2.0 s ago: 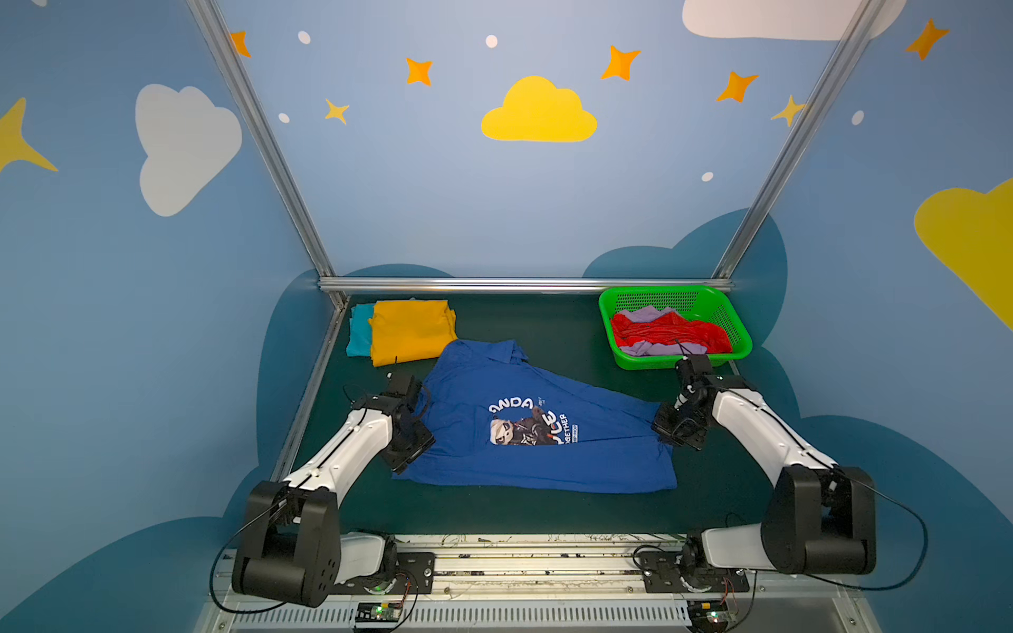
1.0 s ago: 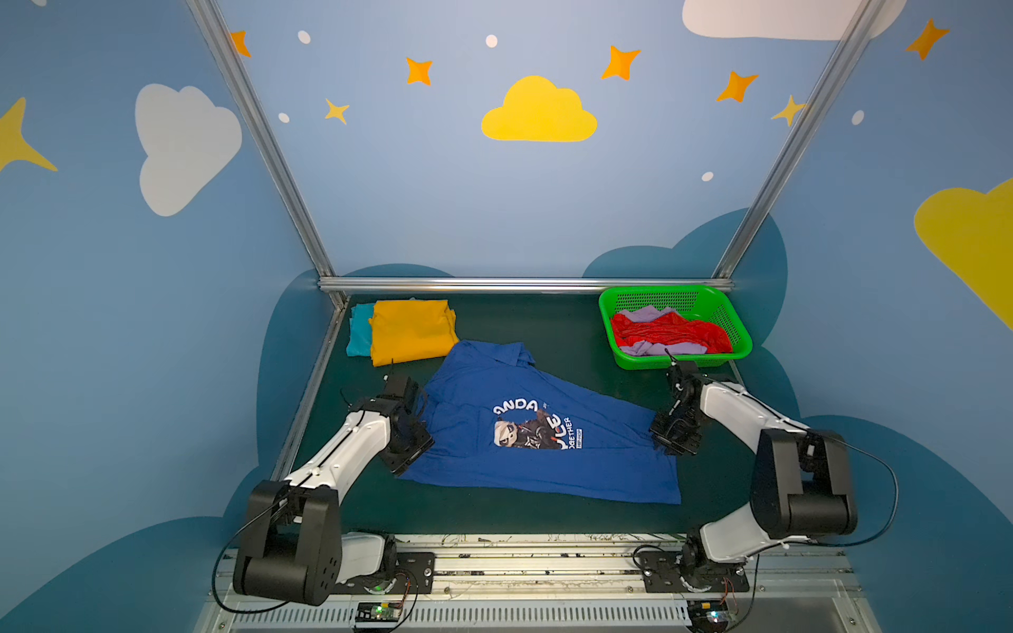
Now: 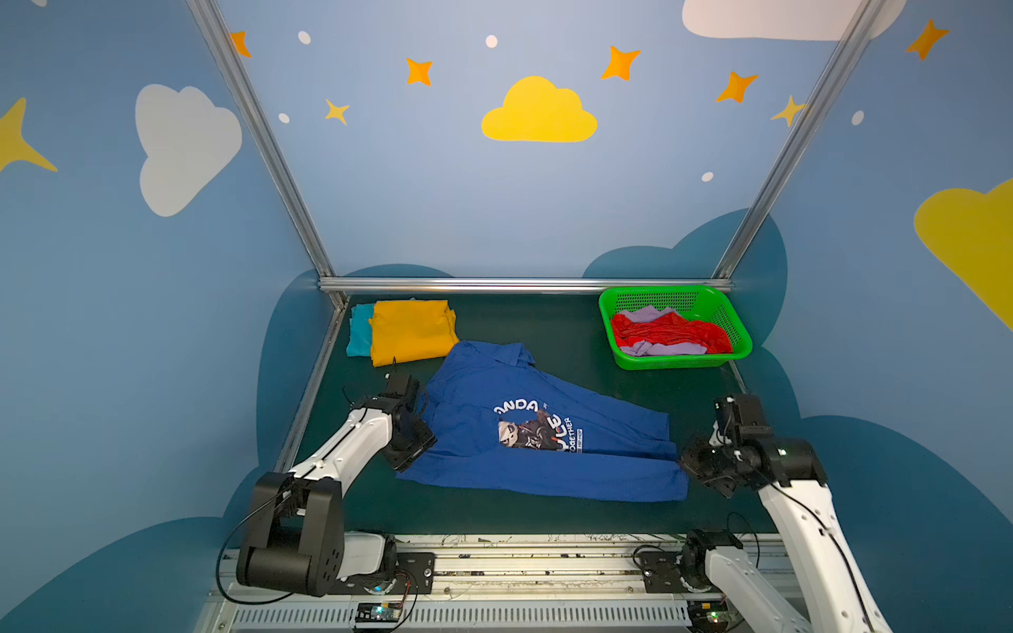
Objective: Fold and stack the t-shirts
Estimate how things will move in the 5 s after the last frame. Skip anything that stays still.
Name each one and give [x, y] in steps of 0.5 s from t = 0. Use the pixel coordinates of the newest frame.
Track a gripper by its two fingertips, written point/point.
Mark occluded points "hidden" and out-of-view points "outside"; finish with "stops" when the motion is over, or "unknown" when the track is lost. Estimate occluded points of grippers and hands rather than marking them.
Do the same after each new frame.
robot's left gripper: [412, 460]/[430, 447] [413, 460]/[431, 446] [413, 458]/[432, 445] [413, 448]/[433, 435] [469, 365]/[493, 358] [505, 360]/[528, 361] [509, 349]/[509, 349] [496, 316]/[496, 316] stops
robot's right gripper: [684, 464]/[684, 464] [686, 477]/[686, 477] [684, 481]/[684, 481] [684, 465]/[699, 476] [641, 408]/[655, 413] [650, 413]/[664, 421] [645, 417]/[658, 425] [639, 420]/[653, 429] [655, 399]/[655, 400] [645, 398]/[658, 406] [641, 407]/[651, 415]

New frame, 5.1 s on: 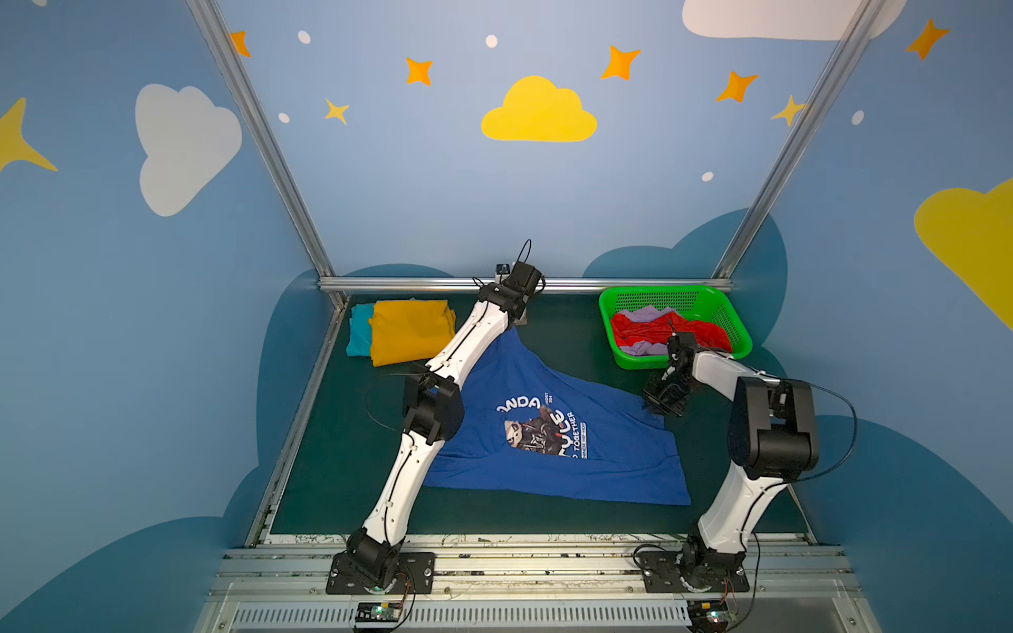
robot's left gripper: [499, 311]/[499, 311] [496, 311]/[496, 311] [486, 329]/[486, 329] [468, 370]/[468, 370] [470, 407]/[470, 407] [467, 426]/[481, 427] [441, 392]/[464, 386] [448, 375]/[467, 363] [451, 367]/[467, 355] [447, 364]/[463, 351] [431, 378]/[449, 365]
robot's right gripper: [643, 408]/[647, 411] [656, 393]/[656, 393] [662, 381]/[663, 381] [665, 416]/[665, 416] [672, 430]/[672, 430] [666, 443]/[674, 446] [601, 396]/[616, 396] [478, 426]/[501, 410] [470, 447]/[483, 436] [475, 436]/[475, 436] [492, 482]/[492, 482]

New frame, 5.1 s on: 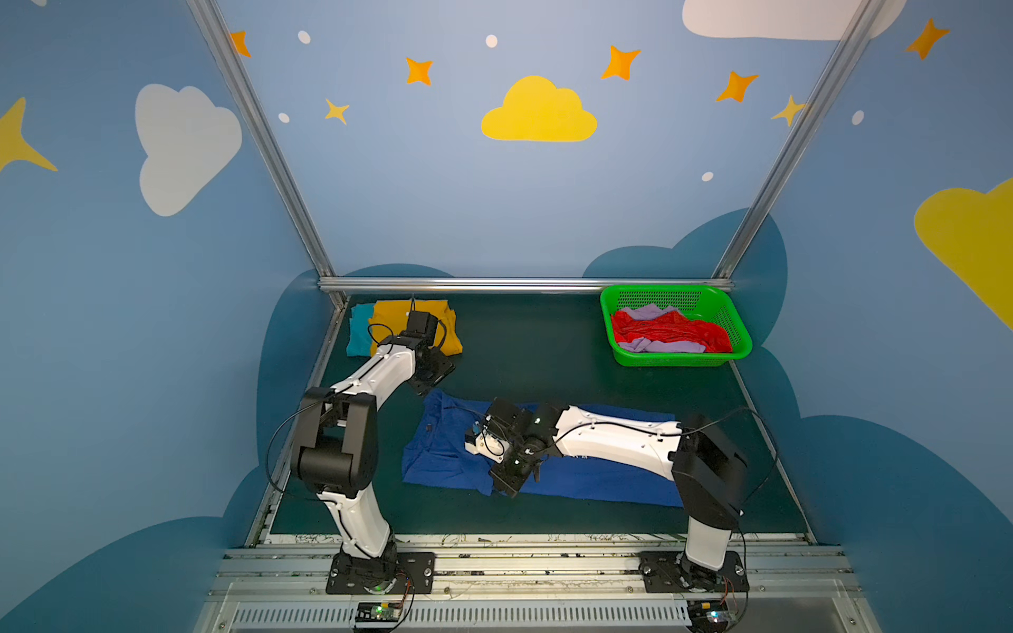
blue printed t-shirt: [540, 449] [540, 449] [540, 449] [540, 450] [541, 451] [542, 451] [543, 451] [543, 451] [552, 444] [565, 436] [566, 431]
robot's left gripper: [429, 384]/[447, 370] [427, 391]/[450, 376] [438, 392]/[441, 391] [429, 394]/[429, 394] [429, 394]/[429, 394] [428, 393]/[428, 393] [417, 396]/[433, 387] [444, 391]/[455, 388] [451, 390]/[451, 390] [490, 325]/[504, 323] [466, 358]/[485, 354]
robot's right gripper: [496, 488]/[496, 488] [499, 481]/[516, 465] [632, 440]/[662, 452] [652, 448]/[677, 467] [658, 448]/[658, 448] [685, 443]/[685, 443] [680, 449]/[695, 460] [658, 450]/[658, 450] [657, 440]/[657, 440] [639, 437]/[639, 437] [641, 452]/[641, 452]

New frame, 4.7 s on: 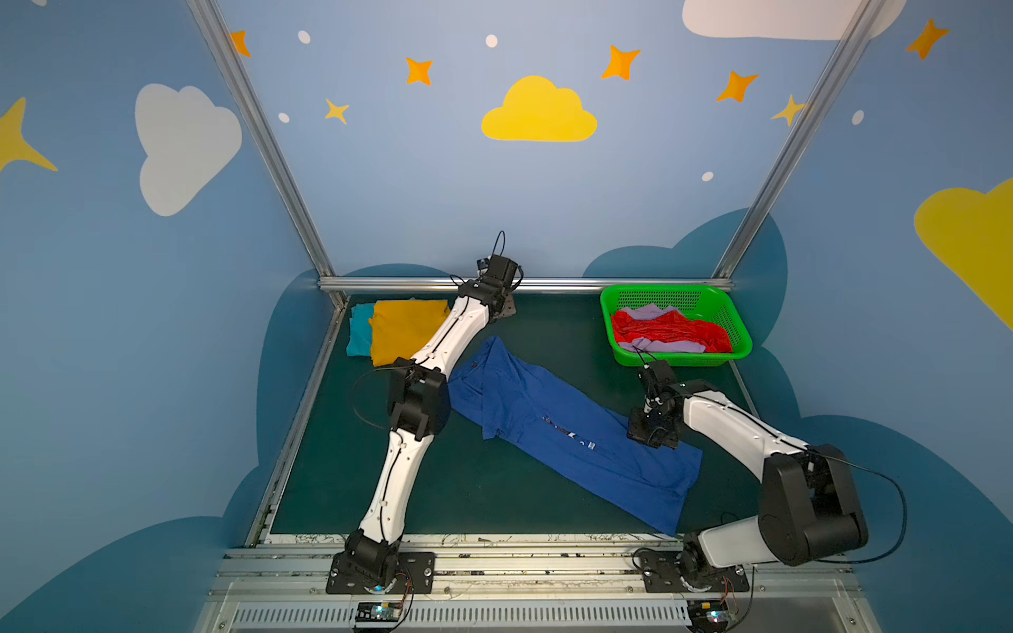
robot's left gripper: [488, 306]/[501, 305] [468, 377]/[484, 374] [480, 357]/[498, 351] [460, 353]/[475, 347] [476, 382]/[490, 373] [483, 383]/[494, 373] [480, 399]/[488, 393] [471, 379]/[471, 379] [472, 350]/[472, 350] [452, 352]/[459, 349] [454, 358]/[470, 350]
robot's right gripper: [639, 440]/[639, 440] [642, 465]/[642, 465] [617, 480]/[617, 480] [609, 478]/[609, 478] [610, 477]/[610, 477] [611, 476]/[611, 476] [611, 476]/[611, 476] [611, 476]/[611, 476] [611, 476]/[611, 476] [612, 476]/[612, 476] [616, 452]/[616, 452]

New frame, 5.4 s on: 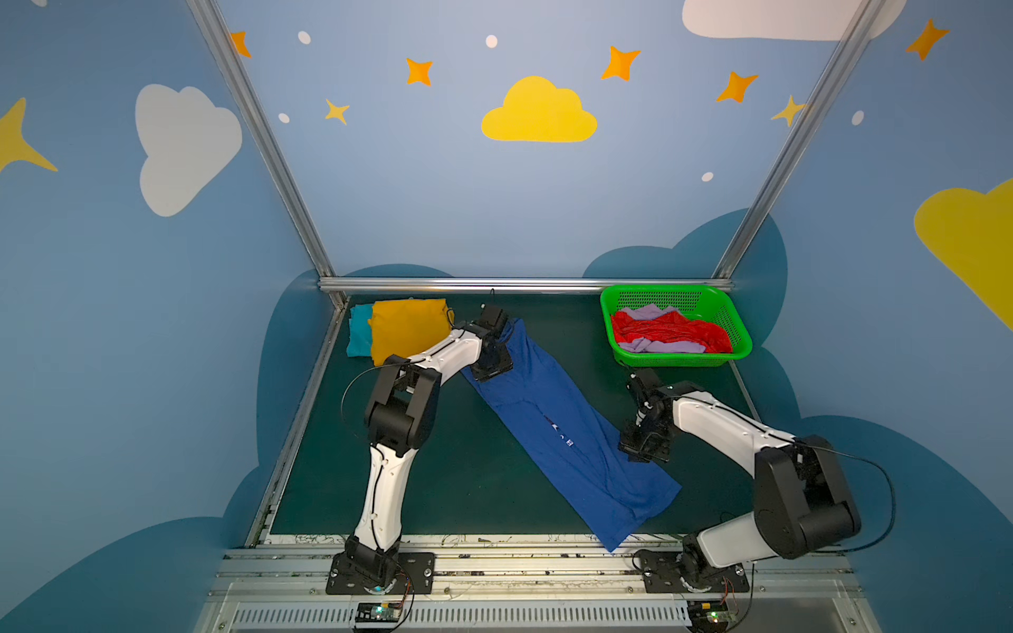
blue printed t-shirt: [570, 432] [570, 421] [566, 411] [560, 409] [560, 410] [560, 410] [560, 412] [557, 402] [554, 374] [552, 366] [550, 366]
robot's left gripper: [491, 373]/[505, 368] [524, 333]/[538, 327] [507, 321]/[523, 311] [510, 356]/[531, 350] [514, 472]/[538, 469] [535, 504]/[555, 504] [539, 518]/[539, 518] [539, 487]/[539, 487] [530, 384]/[530, 384] [515, 353]/[515, 353] [518, 338]/[518, 337]
robot's right gripper: [629, 458]/[629, 458] [620, 468]/[620, 468] [587, 466]/[587, 466] [604, 454]/[617, 459] [615, 506]/[630, 513] [615, 510]/[621, 513] [613, 506]/[613, 506] [616, 484]/[616, 484] [606, 383]/[606, 383] [584, 351]/[584, 351] [582, 347]/[582, 347]

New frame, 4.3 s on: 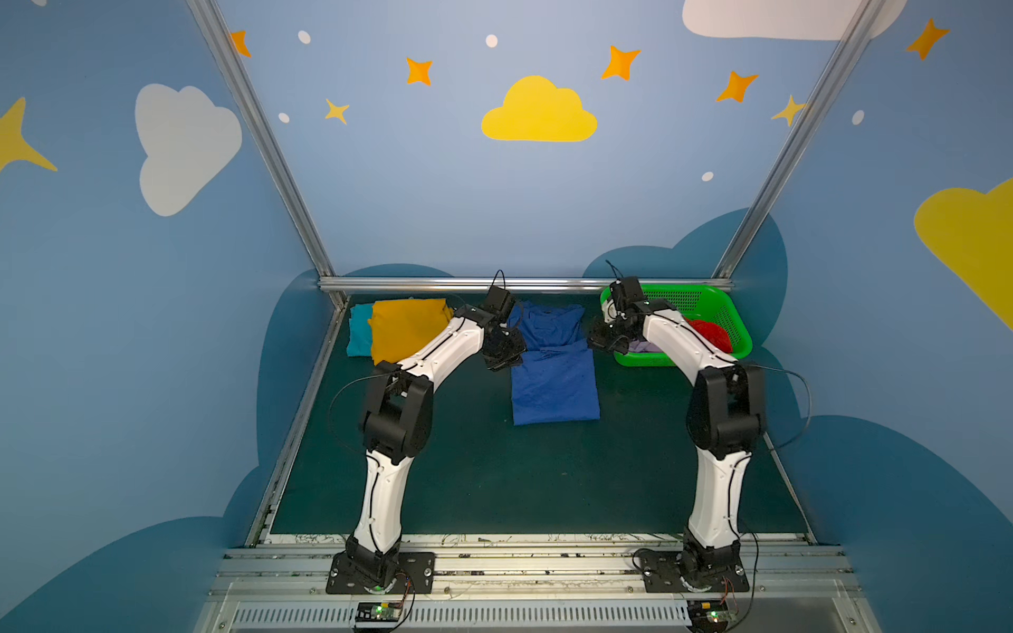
robot's left gripper: [520, 360]/[520, 360] [517, 337]/[517, 337] [520, 354]/[521, 354] [518, 397]/[519, 397] [520, 366]/[521, 365] [525, 348]/[527, 347] [503, 329]/[514, 323] [515, 346]/[528, 343] [489, 374]/[507, 369] [502, 413]/[522, 405] [516, 413]/[518, 412]
robot's right gripper: [589, 345]/[589, 345] [582, 346]/[582, 346] [588, 358]/[588, 358] [593, 413]/[593, 413] [591, 388]/[591, 388] [581, 363]/[581, 363] [578, 350]/[585, 352] [582, 394]/[585, 394] [584, 427]/[592, 428] [575, 421]/[591, 425] [574, 417]/[581, 420]

